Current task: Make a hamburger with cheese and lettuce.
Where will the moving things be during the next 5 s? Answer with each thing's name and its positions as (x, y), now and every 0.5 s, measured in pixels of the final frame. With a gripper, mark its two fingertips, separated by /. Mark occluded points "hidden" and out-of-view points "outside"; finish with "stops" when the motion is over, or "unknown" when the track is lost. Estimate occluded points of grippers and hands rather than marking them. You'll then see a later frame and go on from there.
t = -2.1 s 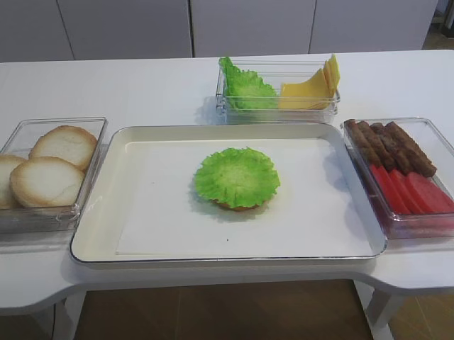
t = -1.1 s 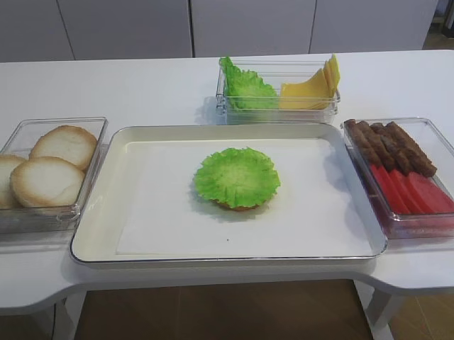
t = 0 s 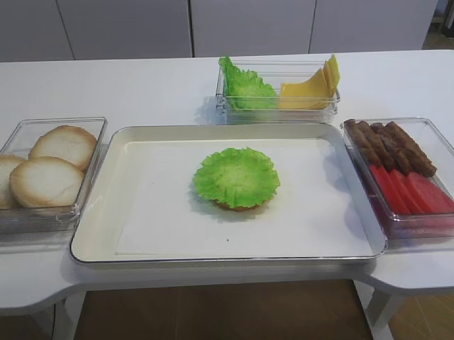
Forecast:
red tomato slice: (388, 191) (388, 191) (388, 191) (388, 191) (388, 191) (388, 191) (388, 191) (388, 191) (389, 191) (390, 190) (388, 175)
robot's right gripper: outside outside outside (378, 119)/(414, 115) (362, 168)/(390, 162) (365, 176)/(388, 170) (364, 181)/(385, 175) (371, 178)/(382, 175) (374, 177)/(379, 176) (377, 173)/(380, 173) (387, 151)/(390, 151)

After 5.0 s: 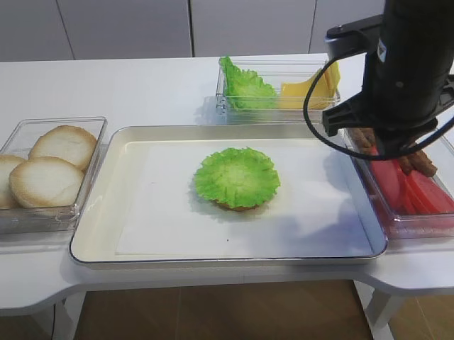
red tomato slice: (387, 177) (405, 148) (395, 104) (346, 110) (285, 126) (270, 135) (264, 145) (265, 158) (257, 163) (243, 173) (241, 174)
robot's right gripper: (386, 154)/(388, 153) (407, 123)/(410, 123) (397, 65)/(400, 65) (341, 91)/(344, 90) (277, 100)/(280, 99) (263, 119)/(265, 118) (256, 126)/(258, 125) (249, 141)/(251, 140) (240, 145)/(244, 144) (229, 149)/(246, 142) (240, 160)/(257, 151)

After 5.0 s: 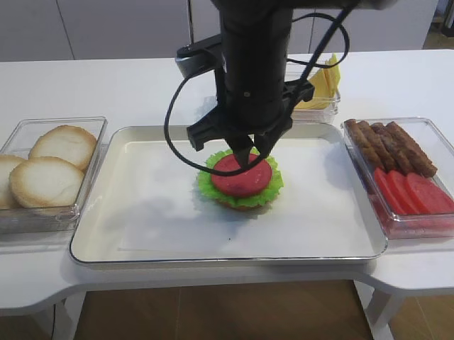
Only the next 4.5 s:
robot's right gripper: (242, 162)/(259, 153) (319, 106)/(346, 102) outside outside outside stops

